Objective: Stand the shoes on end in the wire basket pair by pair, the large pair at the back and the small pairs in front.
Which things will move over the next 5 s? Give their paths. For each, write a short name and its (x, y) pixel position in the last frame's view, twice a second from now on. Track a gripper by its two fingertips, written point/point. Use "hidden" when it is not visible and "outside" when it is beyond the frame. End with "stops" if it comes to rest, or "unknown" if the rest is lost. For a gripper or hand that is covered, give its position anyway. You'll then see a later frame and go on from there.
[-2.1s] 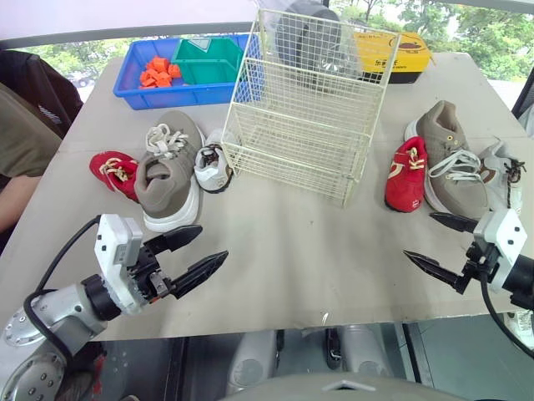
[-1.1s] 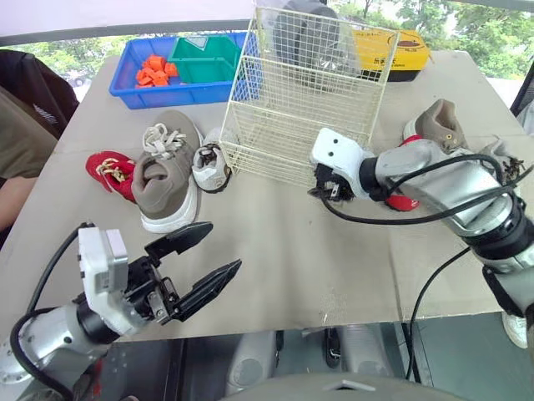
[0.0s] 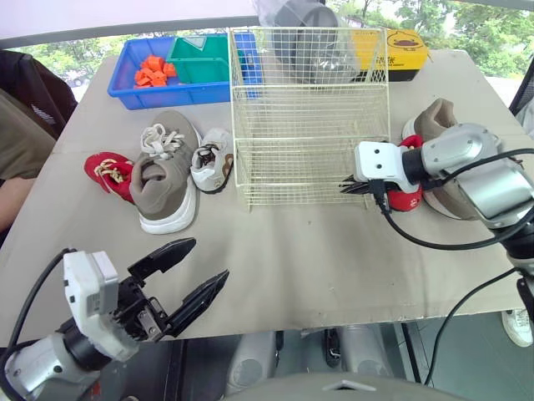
cream wire basket: (311, 115) (311, 115) (311, 115) (311, 115) (312, 115) (309, 115) (299, 115) (296, 114) (291, 114) (296, 114) (299, 114)
large taupe sneaker: (169, 170) (169, 170) (168, 171) (167, 172) (150, 144) (161, 62) (261, 77) (276, 78) (269, 46) stops
large taupe sneaker: (449, 162) (449, 162) (449, 162) (449, 162) (449, 162) (447, 160) (440, 154) (437, 151) (433, 150) (436, 152) (438, 153)
small white shoe: (214, 161) (214, 161) (214, 161) (214, 161) (215, 161) (211, 163) (200, 166) (198, 165) (194, 165) (199, 164) (202, 164)
small white shoe: (501, 178) (501, 178) (501, 178) (501, 178) (501, 178) (497, 175) (491, 171) hidden hidden hidden hidden
small red shoe: (117, 175) (117, 175) (117, 175) (117, 175) (118, 175) (115, 179) (103, 184) (100, 184) (97, 185) (100, 182) (103, 180)
left gripper: (196, 241)/(229, 271) (129, 228)/(172, 234) (123, 217)/(160, 216) (132, 206)/(158, 202) (119, 170)/(139, 165) (105, 81)/(129, 91) (195, 77)/(206, 101) (178, 70)/(194, 90) (73, 38)/(113, 47) (174, 44)/(193, 48) (238, 48)/(246, 50)
right gripper: (341, 180)/(340, 191) (332, 158)/(331, 209) (328, 152)/(326, 212) (327, 151)/(324, 212) (321, 122)/(316, 191) (299, 30)/(298, 97) (276, 28)/(284, 67) (261, 37)/(272, 71) (269, 2)/(275, 12) (270, 1)/(275, 4) (273, 0)/(278, 2)

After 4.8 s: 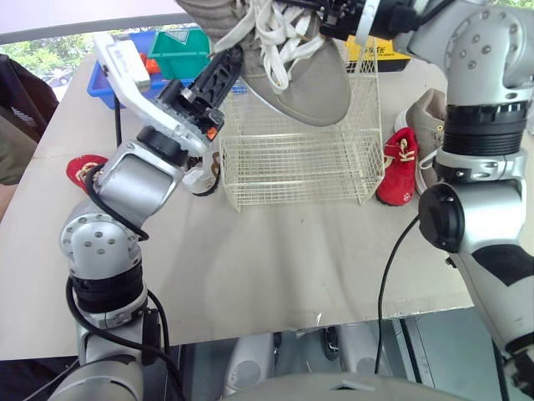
large taupe sneaker: (267, 43) (270, 48) (269, 46) (262, 43) (264, 45) (268, 50) (273, 54) (283, 63) (283, 68) stops
left gripper: (234, 47)/(242, 48) (243, 50)/(251, 53) (241, 47)/(249, 50) (233, 51)/(241, 54) (233, 52)/(243, 58) (236, 53)/(247, 61) (238, 53)/(252, 64) (212, 66)/(245, 84) (287, 144)/(314, 180) (318, 157)/(343, 202) (327, 164)/(350, 210)
right gripper: (271, 0)/(275, 0) (276, 0)/(281, 4) (270, 0)/(275, 3) (262, 0)/(266, 1) (304, 29)/(297, 42) (358, 66)/(339, 95) (413, 103)/(380, 148) (422, 114)/(389, 155) (438, 135)/(425, 147) (446, 150)/(441, 159) (448, 150)/(445, 157)

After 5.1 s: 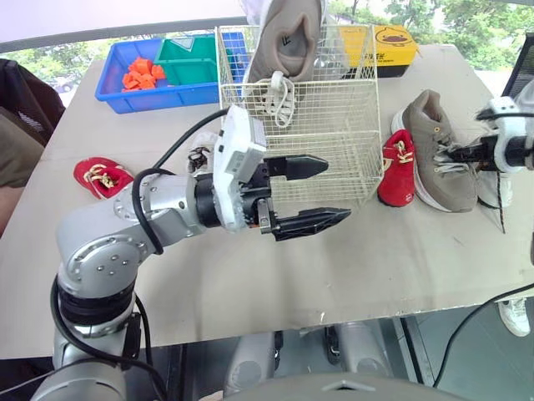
cream wire basket: (300, 115) (295, 115) (290, 114) (289, 113) (288, 113) (284, 114) (285, 114) (287, 113) (289, 113) (291, 114) (295, 114)
large taupe sneaker: (281, 68) (276, 68) (271, 66) (266, 64) (260, 64) (243, 62) (241, 62) (243, 63) (246, 64) (249, 65) (253, 65)
large taupe sneaker: (436, 153) (398, 80) (363, 19) (340, 9) (335, 8) (327, 26) (322, 36) (319, 44) (317, 51) (317, 59) (320, 63)
small white shoe: (205, 163) (201, 164) (196, 165) (194, 165) (194, 165) (194, 165) (194, 165) (194, 165) (196, 165) (199, 166) (202, 165)
small white shoe: (492, 173) hidden hidden (483, 165) (482, 164) (476, 163) (477, 163) (480, 164) (481, 165) (482, 167) (485, 169)
small red shoe: (109, 182) (105, 185) (100, 187) (98, 187) (97, 188) (96, 190) (97, 190) (98, 189) (100, 188) (103, 186) (106, 185)
left gripper: (329, 165)/(351, 212) (313, 140)/(339, 179) (293, 121)/(323, 152) (256, 125)/(293, 151) (246, 119)/(285, 144) (243, 119)/(281, 143) (242, 121)/(280, 145) (241, 123)/(280, 147) (214, 136)/(253, 152) (168, 155)/(209, 160) (150, 167)/(186, 166)
right gripper: (449, 150)/(446, 155) (407, 66)/(403, 72) (370, 0)/(365, 4) (355, 0)/(351, 1) (354, 5)/(349, 5) (348, 27)/(342, 32) (345, 41)/(330, 57) (342, 54)/(316, 83) (341, 75)/(318, 119) (342, 103)/(330, 162) (342, 122)/(337, 189)

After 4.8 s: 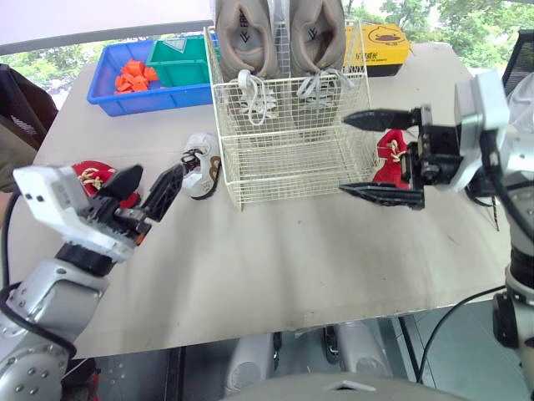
large taupe sneaker: (251, 65) (256, 64) (262, 64) (260, 63) (255, 61) (253, 61) (252, 61) (252, 61) (256, 61) stops
large taupe sneaker: (317, 63) (323, 63) (329, 63) (328, 63) (323, 61) (321, 61) (320, 61) (321, 61) stops
small white shoe: (201, 166) (204, 163) (207, 160) (214, 137) (255, 165) (258, 150) (248, 120) (237, 103) (221, 95) (223, 69) (257, 82)
left gripper: (141, 166)/(183, 165) (163, 169)/(191, 167) (184, 172)/(200, 170) (170, 152)/(190, 160) (213, 159)/(222, 176) (207, 151)/(214, 163) (183, 136)/(193, 140) (193, 125)/(202, 126) (219, 111)/(227, 115) (215, 83)/(225, 90) (242, 86)/(253, 98)
right gripper: (342, 119)/(338, 187) (343, 125)/(335, 192) (344, 131)/(333, 197) (339, 64)/(333, 133) (287, 98)/(297, 152) (273, 106)/(283, 142) (272, 100)/(276, 118) (265, 98)/(265, 106) (280, 92)/(273, 116) (337, 93)/(315, 146) (370, 114)/(342, 172)

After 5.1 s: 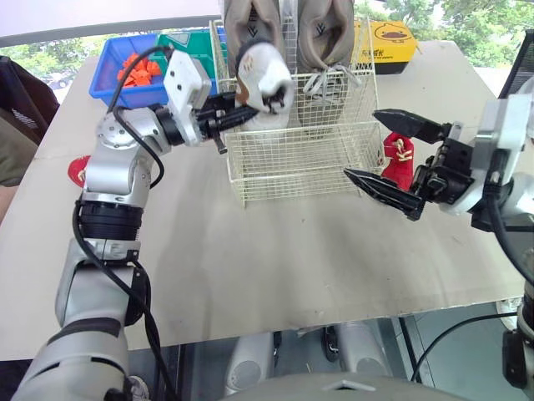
large taupe sneaker: (256, 62) (262, 63) (267, 64) (260, 64) (257, 64) (254, 65) (255, 65) (256, 64) (258, 65) (256, 65) (264, 64)
large taupe sneaker: (324, 62) (330, 63) (335, 64) (327, 64) (324, 64) (320, 65) (321, 65) (323, 64) (324, 65) (323, 65) (331, 64)
small white shoe: (264, 99) (279, 109) (285, 110) (278, 111) (276, 111) (273, 112) (274, 111) (275, 111) (277, 112) (275, 112) (281, 111)
small white shoe: hidden (491, 173) (492, 175) (487, 171) (485, 168) (475, 59) (402, 41) (345, 67) (340, 98) (336, 114) (342, 114)
small red shoe: (105, 181) (112, 180) (117, 177) (111, 181) (108, 183) (107, 184) (108, 183) (109, 182) (110, 182) (108, 184) (114, 180)
left gripper: (248, 98)/(259, 110) (215, 128)/(234, 156) (310, 160)/(336, 200) (323, 163)/(348, 207) (324, 162)/(348, 208) (311, 148)/(338, 186) (277, 140)/(309, 173) (255, 134)/(290, 165) (244, 151)/(277, 180) (201, 163)/(234, 179) (102, 164)/(109, 168)
right gripper: (373, 114)/(344, 171) (413, 127)/(380, 160) (474, 155)/(446, 170) (486, 157)/(478, 163) (492, 160)/(488, 166) (502, 45)/(497, 53) (424, 41)/(416, 47) (361, 77)/(350, 81) (375, 108)/(347, 122) (377, 127)/(344, 165) (329, 149)/(315, 207)

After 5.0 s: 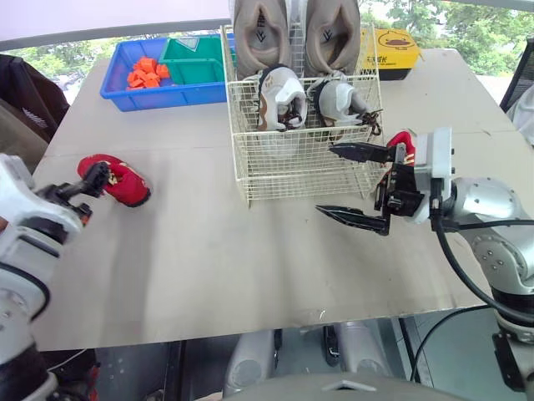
small red shoe: (114, 180) (113, 180) (191, 154) (269, 128) (322, 137) (335, 175) (324, 149) (289, 111) (248, 89) (235, 93) (250, 114)
left gripper: (102, 164)/(109, 168) (140, 192)/(150, 189) (180, 167)/(194, 174) (220, 143)/(239, 159) (258, 143)/(268, 163) (287, 167)/(276, 183) (245, 131)/(247, 144) (247, 111)/(257, 119) (243, 102)/(252, 108) (224, 104)/(234, 111) (234, 125)/(246, 134)
right gripper: (329, 149)/(315, 207) (340, 160)/(324, 217) (374, 98)/(356, 157) (409, 37)/(389, 98) (392, 56)/(383, 112) (340, 147)/(347, 183) (339, 143)/(340, 159) (307, 126)/(306, 133) (321, 117)/(310, 144) (367, 132)/(346, 182) (385, 156)/(365, 211)

